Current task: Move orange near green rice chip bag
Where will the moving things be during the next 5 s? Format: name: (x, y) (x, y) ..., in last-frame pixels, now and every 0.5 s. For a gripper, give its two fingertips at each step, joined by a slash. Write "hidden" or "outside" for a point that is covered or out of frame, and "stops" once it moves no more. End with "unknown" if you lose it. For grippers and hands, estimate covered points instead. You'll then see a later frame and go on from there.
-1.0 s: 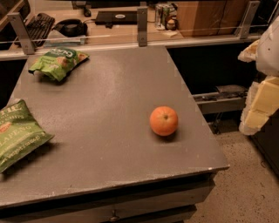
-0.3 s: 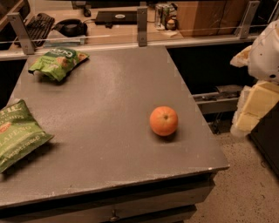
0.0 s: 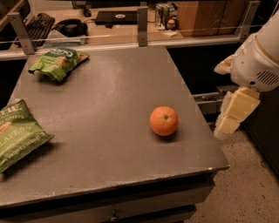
orange: (164, 121) (164, 121) (164, 121) (164, 122) (163, 123) (166, 108) (177, 82) (178, 77) (163, 70) (134, 57) (102, 50)
robot gripper: (219, 136)/(216, 70) (199, 141)/(197, 81) (181, 146)/(181, 88) (167, 148)/(168, 97) (155, 139)/(156, 110) (158, 123)/(160, 96) (169, 97)/(171, 70) (170, 93)/(172, 65) (156, 85)/(158, 58) (127, 71)/(130, 46) (96, 63)/(98, 40)

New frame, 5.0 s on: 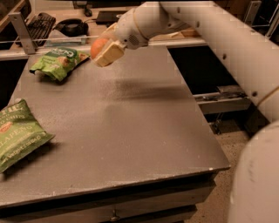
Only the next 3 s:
orange: (102, 50) (89, 54) (85, 60) (83, 63) (80, 64) (77, 64) (80, 64)
robot gripper: (96, 63)/(98, 40) (82, 63)/(86, 44) (77, 67)/(82, 49) (74, 70)/(79, 52) (71, 72)/(77, 54) (72, 78)/(82, 49) (80, 80)/(91, 44)

